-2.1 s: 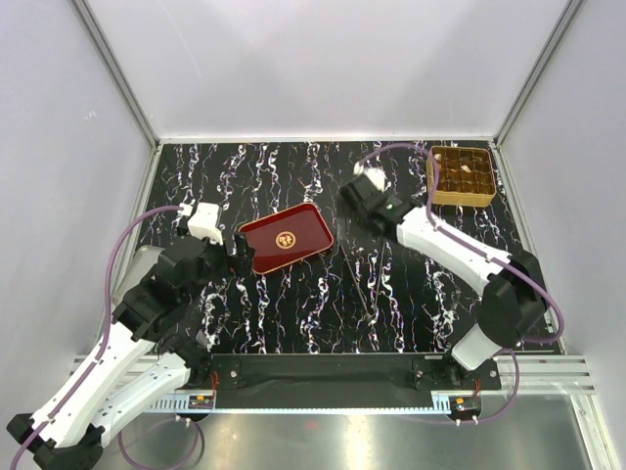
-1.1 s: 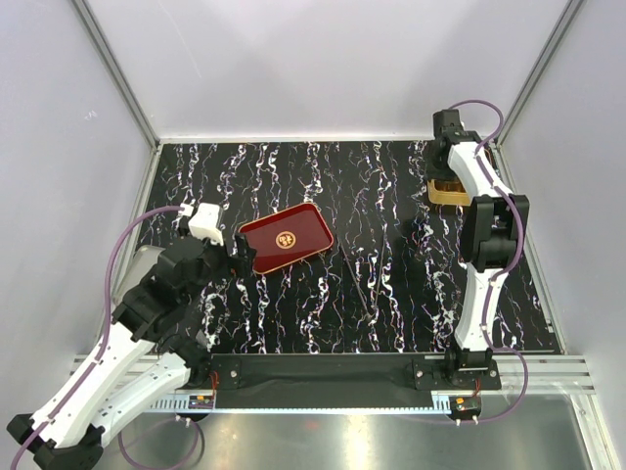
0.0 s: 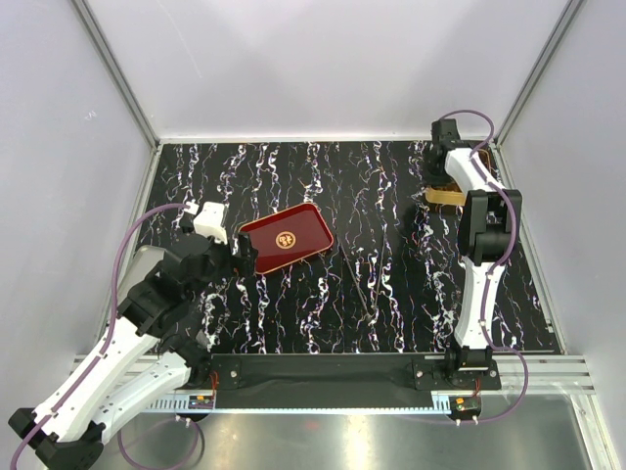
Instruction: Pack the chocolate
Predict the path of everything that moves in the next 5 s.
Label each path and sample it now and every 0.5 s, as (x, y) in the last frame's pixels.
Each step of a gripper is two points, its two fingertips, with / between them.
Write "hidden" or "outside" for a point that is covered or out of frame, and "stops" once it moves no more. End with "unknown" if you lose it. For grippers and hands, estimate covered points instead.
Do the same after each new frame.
yellow tin box of chocolates: (458, 176) (441, 190) (416, 204) stops
yellow bear-print tin lid: (158, 282) (158, 282) (158, 282) (158, 282) (158, 282) (161, 280) (165, 279) (181, 264) (239, 223) (282, 247) (294, 256)
robot's left gripper: (221, 244)/(256, 250) (220, 244)/(256, 250) (226, 246)/(262, 248) (184, 247)/(215, 235) (186, 261)/(212, 254) (198, 266)/(216, 262) (207, 261)/(207, 261) (194, 233)/(194, 233) (267, 200)/(267, 200) (300, 236)/(300, 236) (311, 252)/(311, 252)
robot's right gripper: (424, 186)/(431, 187) (408, 201)/(413, 201) (379, 211)/(386, 211) (382, 185)/(406, 185) (377, 200)/(410, 204) (376, 207)/(407, 209) (376, 208)/(407, 209) (367, 212)/(392, 212) (352, 214)/(369, 190) (332, 240)/(335, 198) (317, 251)/(313, 209)

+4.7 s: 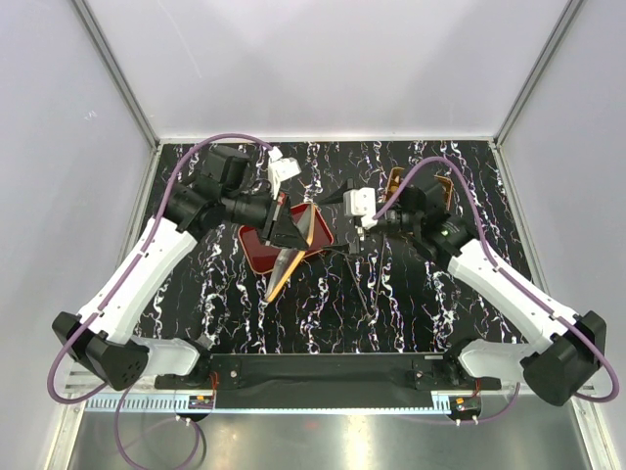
yellow bear-print tin lid: (291, 253) (296, 258) (291, 251) (305, 225) (368, 192) (419, 165) (413, 175) (417, 180) (422, 186) (427, 192) (428, 197)
robot's left gripper: (308, 246)/(308, 246) (310, 255)/(310, 255) (314, 247)/(314, 247) (292, 151)/(301, 152) (273, 134)/(302, 131) (341, 183)/(364, 184) (368, 193)/(382, 191) (376, 197)/(387, 195) (376, 203)/(388, 200) (380, 203)/(394, 200) (384, 200)/(398, 197)
robot's right gripper: (319, 247)/(318, 204) (317, 258)/(310, 218) (313, 253)/(311, 244) (308, 242)/(308, 238) (374, 177)/(376, 177) (426, 166)/(427, 168) (422, 172)/(423, 174) (425, 180)/(426, 182) (434, 183)/(435, 186) (452, 190)/(454, 195) (454, 200)/(457, 205)

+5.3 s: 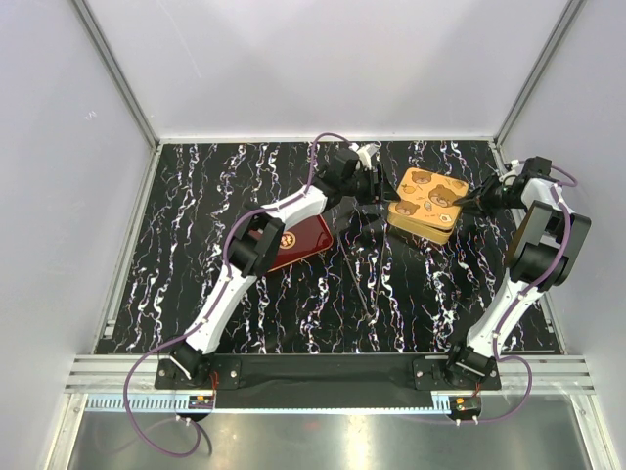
yellow tin box of chocolates: (426, 209) (429, 210) (431, 210) (436, 212) (441, 213) (442, 213) (441, 212) (441, 212) (443, 199) (446, 192) (447, 194)
yellow bear-print tin lid: (429, 200) (430, 202) (433, 203) (438, 205) (443, 207) (443, 207) (442, 207) (442, 207) (444, 193) (447, 186) (448, 188)
robot's left gripper: (384, 201)/(398, 198) (387, 202)/(401, 199) (391, 201)/(405, 198) (397, 202)/(410, 200) (398, 205)/(412, 202) (395, 204)/(409, 202) (372, 174)/(388, 175) (322, 189)/(342, 193) (304, 197)/(325, 201) (290, 202)/(314, 207) (247, 179)/(280, 190)
robot's right gripper: (455, 204)/(458, 209) (457, 207)/(461, 213) (460, 208)/(464, 213) (466, 211)/(470, 216) (472, 216)/(478, 223) (470, 214)/(476, 220) (477, 209)/(482, 214) (426, 190)/(426, 191) (425, 183)/(426, 185) (427, 180)/(428, 183) (413, 133)/(439, 145)

